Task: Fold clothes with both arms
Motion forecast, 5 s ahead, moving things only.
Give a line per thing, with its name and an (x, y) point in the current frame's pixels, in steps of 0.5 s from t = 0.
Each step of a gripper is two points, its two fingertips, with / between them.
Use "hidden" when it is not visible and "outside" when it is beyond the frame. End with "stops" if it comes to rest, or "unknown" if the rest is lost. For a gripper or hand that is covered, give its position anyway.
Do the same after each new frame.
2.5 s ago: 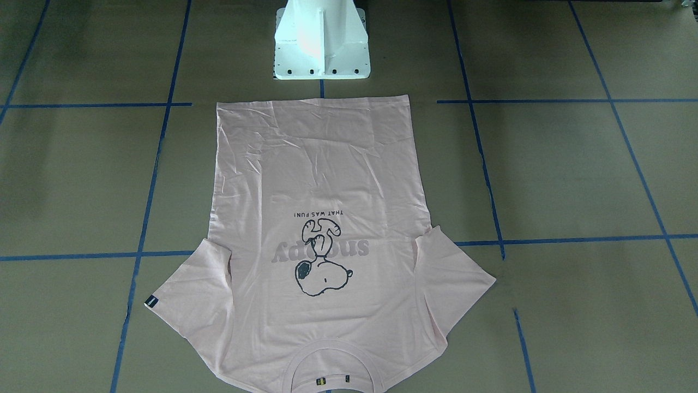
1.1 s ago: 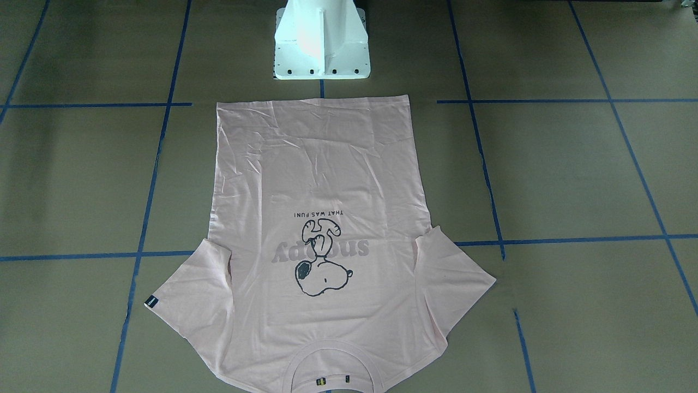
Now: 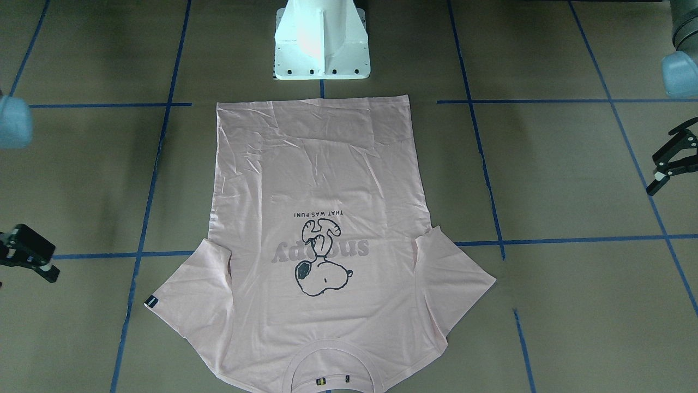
robot's left gripper: outside/(650, 195) (696, 222)/(642, 194) (696, 221)/(642, 194) (696, 221)/(642, 193) (696, 221)/(642, 194) (696, 221)/(642, 193) (696, 221)/(642, 193) (696, 221)/(643, 193) (695, 221)/(642, 194) (661, 228)/(611, 204) (566, 245)/(525, 233)
robot's right gripper: (58, 278)/(4, 290) (144, 297)/(107, 299) (163, 305)/(132, 305) (165, 305)/(137, 305) (164, 305)/(139, 305) (155, 305)/(154, 305) (176, 305)/(174, 305) (237, 294)/(236, 294) (275, 289)/(256, 288) (272, 294)/(224, 296) (167, 303)/(112, 316)

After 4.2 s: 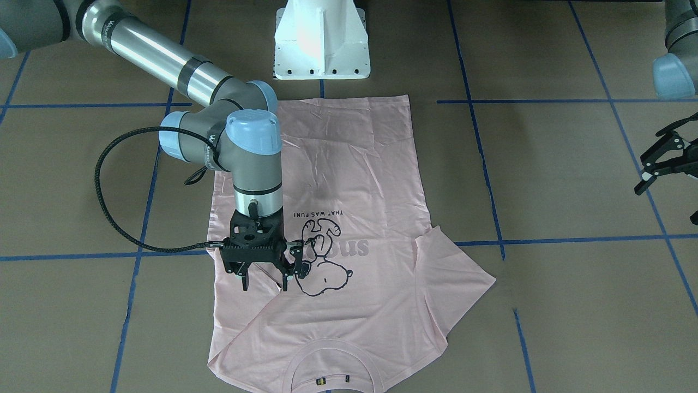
robot's left gripper: (690, 222)/(637, 195) (616, 234)/(569, 214) (536, 265)/(502, 258) (509, 288)/(480, 286) (502, 287)/(478, 287) (493, 286)/(482, 286) (479, 283)/(479, 283) (438, 276)/(438, 276) (401, 274)/(393, 275) (404, 262)/(365, 262) (418, 215)/(374, 208)
robot's right gripper: (283, 289)/(248, 289) (237, 302)/(186, 308) (110, 297)/(55, 314) (80, 288)/(27, 306) (79, 288)/(26, 306) (78, 288)/(25, 306) (79, 288)/(25, 306) (78, 288)/(25, 306) (79, 288)/(26, 306) (94, 284)/(44, 299) (152, 225)/(110, 234)

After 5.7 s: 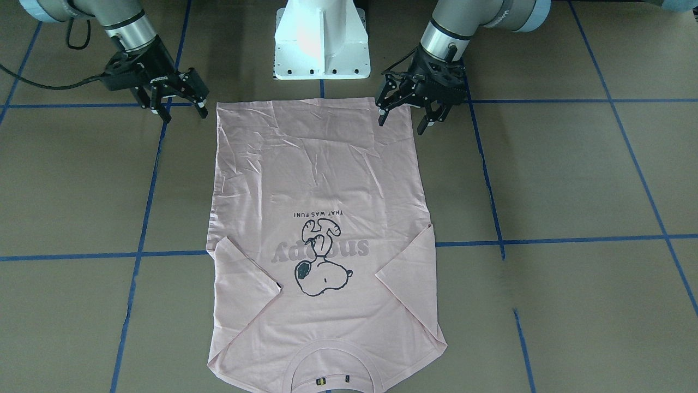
robot's left gripper: (418, 133)/(381, 124) (408, 114)/(384, 112) (415, 106)/(393, 105) (413, 102)/(395, 102) (411, 102)/(397, 102) (409, 102)/(398, 102) (404, 101)/(402, 101) (402, 101)/(402, 101) (402, 104)/(402, 104) stops
robot's right gripper: (205, 117)/(171, 122) (222, 105)/(194, 109) (224, 106)/(197, 108) (230, 106)/(202, 107) (231, 105)/(203, 106) (232, 104)/(204, 106) (232, 104)/(204, 105) (234, 103)/(207, 104) (232, 105)/(213, 105) (227, 109)/(211, 108) (228, 110)/(212, 110)

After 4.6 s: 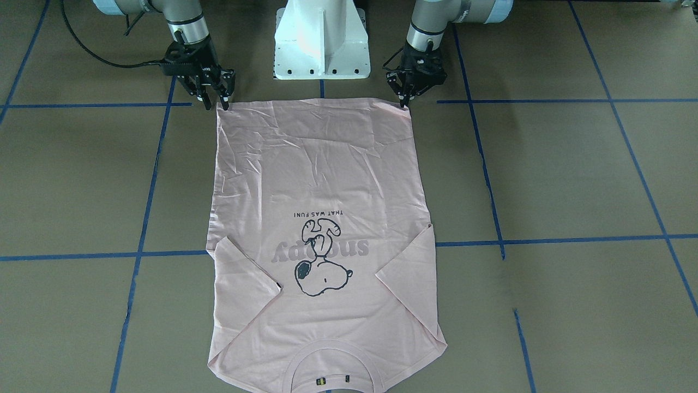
pink Snoopy T-shirt: (322, 250) (322, 250) (322, 250) (322, 250) (321, 243) (316, 208) (315, 211) (314, 218) (315, 247) stops
robot's left gripper: (403, 107)/(402, 107) (404, 109)/(403, 109) (404, 109)/(403, 109) (404, 108)/(403, 108) (403, 97)/(402, 97) (410, 45)/(410, 45) (411, 50)/(410, 50) (424, 136)/(424, 136) (427, 208)/(426, 208) (436, 272)/(436, 272) (461, 301)/(436, 298)
robot's right gripper: (227, 109)/(211, 109) (228, 110)/(212, 110) (227, 111)/(215, 110) (225, 110)/(224, 110) (226, 97)/(225, 97) (217, 40)/(217, 40) (221, 26)/(220, 26) (215, 86)/(215, 86) (209, 177)/(208, 177) (204, 264)/(202, 264) (190, 312)/(166, 309)

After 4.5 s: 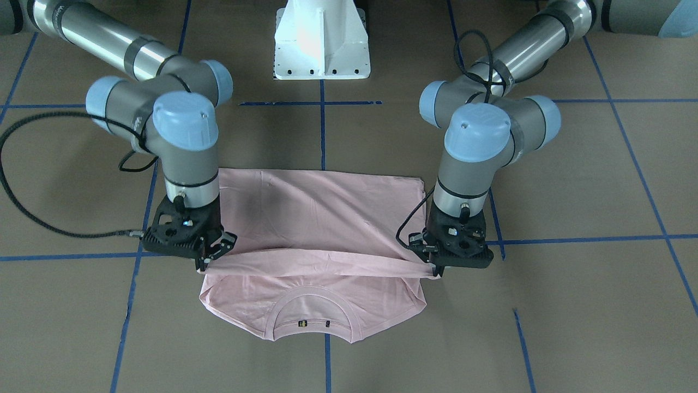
pink Snoopy T-shirt: (316, 250) (317, 252) (317, 254) (317, 254) (319, 255) (321, 255) (323, 255) (361, 270) (382, 280) (392, 287) (400, 293)
robot's left gripper: (437, 273)/(436, 272) (461, 301)/(436, 299) (473, 266)/(429, 256) (446, 201)/(410, 193) (429, 191)/(402, 187) (417, 189)/(407, 188) (425, 194)/(424, 194) (488, 253)/(487, 253) (514, 328)/(514, 328) (543, 346)/(518, 341) (571, 332)/(522, 317)
robot's right gripper: (203, 265)/(202, 265) (190, 313)/(165, 309) (203, 295)/(156, 295) (200, 282)/(153, 283) (201, 282)/(153, 283) (201, 282)/(153, 283) (201, 282)/(153, 283) (201, 282)/(154, 283) (201, 282)/(153, 283) (229, 275)/(184, 273) (297, 246)/(265, 241)

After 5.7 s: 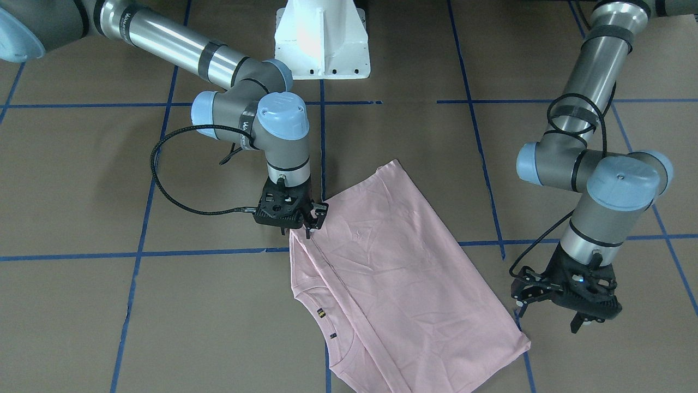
pink Snoopy T-shirt: (400, 293) (400, 293) (393, 287) (384, 282) (374, 273) (355, 246) (336, 220) stops
robot's left gripper: (570, 330)/(521, 315) (571, 330)/(522, 315) (571, 330)/(522, 315) (569, 330)/(520, 315) (547, 317)/(499, 302) (479, 260)/(438, 247) (418, 157)/(383, 148) (394, 124)/(371, 122) (392, 123)/(379, 123) (389, 118)/(377, 118) (381, 114)/(377, 114)
robot's right gripper: (309, 236)/(286, 232) (308, 235)/(288, 232) (300, 234)/(296, 233) (301, 232)/(299, 231) (280, 195)/(278, 195) (281, 138)/(279, 138) (281, 125)/(279, 125) stops

